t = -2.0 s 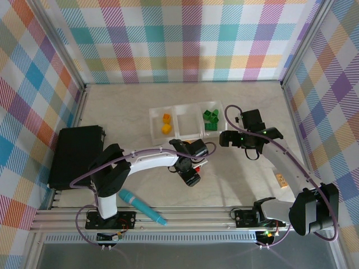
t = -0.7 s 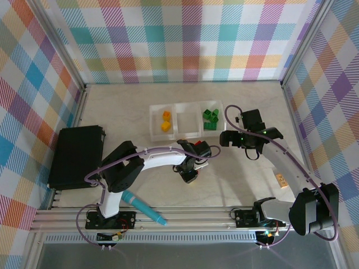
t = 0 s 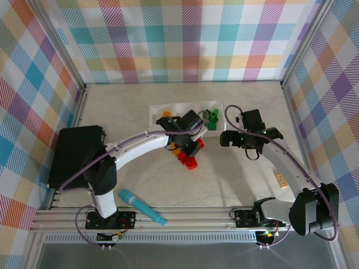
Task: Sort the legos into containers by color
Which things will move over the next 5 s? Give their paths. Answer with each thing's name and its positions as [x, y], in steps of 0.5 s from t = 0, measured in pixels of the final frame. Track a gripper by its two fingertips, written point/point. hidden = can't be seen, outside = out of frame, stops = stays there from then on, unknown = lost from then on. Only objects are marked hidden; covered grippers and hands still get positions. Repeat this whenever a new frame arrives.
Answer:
robot's left gripper: [190, 147]/[194, 151] [187, 121]/[193, 123] [182, 118]/[187, 118] [183, 120]/[191, 120] [182, 118]/[198, 119] [177, 130]/[193, 134] [173, 162]/[190, 162] [188, 170]/[204, 165] [189, 169]/[202, 163] [187, 165]/[198, 160] [189, 165]/[197, 162]

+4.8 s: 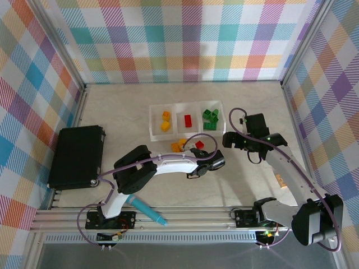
robot's left gripper: [188, 165]/[197, 162] [196, 154]/[204, 152] [191, 116]/[200, 115] [179, 116]/[187, 116] [182, 122]/[190, 122] [182, 123]/[192, 124] [178, 121]/[196, 122] [185, 123]/[204, 127] [199, 138]/[212, 147] [198, 139]/[209, 148] [194, 138]/[203, 145]
robot's right gripper: [227, 140]/[247, 142] [227, 140]/[247, 142] [233, 137]/[253, 140] [235, 137]/[256, 141] [233, 138]/[253, 142] [232, 139]/[253, 142] [232, 139]/[252, 142] [237, 136]/[258, 141] stops

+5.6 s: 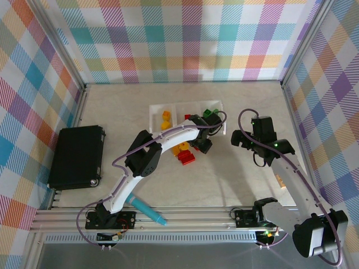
small red lego brick: [199, 146] [199, 146] hidden hidden hidden hidden [190, 122] stops
robot's left gripper: [193, 142]/[203, 149] [194, 144]/[201, 148] [195, 143]/[200, 146] [189, 119]/[194, 121] [184, 116]/[190, 118] [183, 116]/[193, 117] [180, 116]/[195, 117] [176, 124]/[193, 128] [178, 152]/[193, 159] [178, 164]/[192, 171] [177, 166]/[192, 172]

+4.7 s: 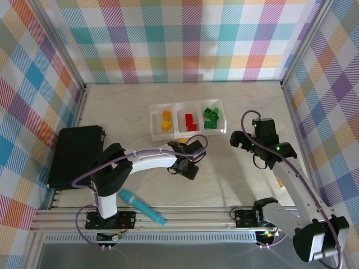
long red lego brick: [188, 159] hidden hidden hidden [207, 157] hidden [207, 157] [207, 157] [207, 157] [207, 157] hidden
robot's left gripper: [176, 166]/[190, 173] [179, 165]/[194, 171] [186, 160]/[200, 166] [200, 150]/[214, 157] [198, 151]/[213, 157] [200, 151]/[215, 157] [201, 151]/[215, 156] [201, 152]/[214, 157] [202, 152]/[213, 156] [201, 152]/[212, 156] [205, 127]/[217, 131]

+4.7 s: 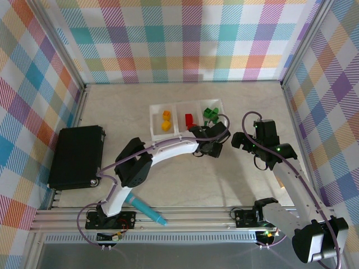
robot's left gripper: [204, 146]/[215, 150] [193, 115]/[205, 118] [184, 111]/[195, 114] [182, 112]/[194, 115] [181, 113]/[195, 117] [182, 113]/[198, 117] [194, 135]/[206, 145] [194, 141]/[203, 153] [193, 140]/[201, 151] [194, 143]/[199, 151] [195, 144]/[198, 148]

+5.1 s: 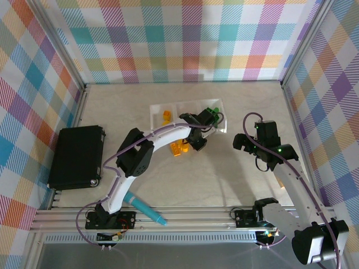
robot's left gripper: [196, 142]/[198, 146] [194, 118]/[198, 120] [193, 102]/[197, 105] [184, 101]/[188, 103] [184, 105]/[192, 109] [177, 103]/[192, 108] [168, 129]/[186, 131] [174, 145]/[190, 142] [176, 147]/[190, 142] [181, 145]/[193, 142] [183, 144]/[195, 141]

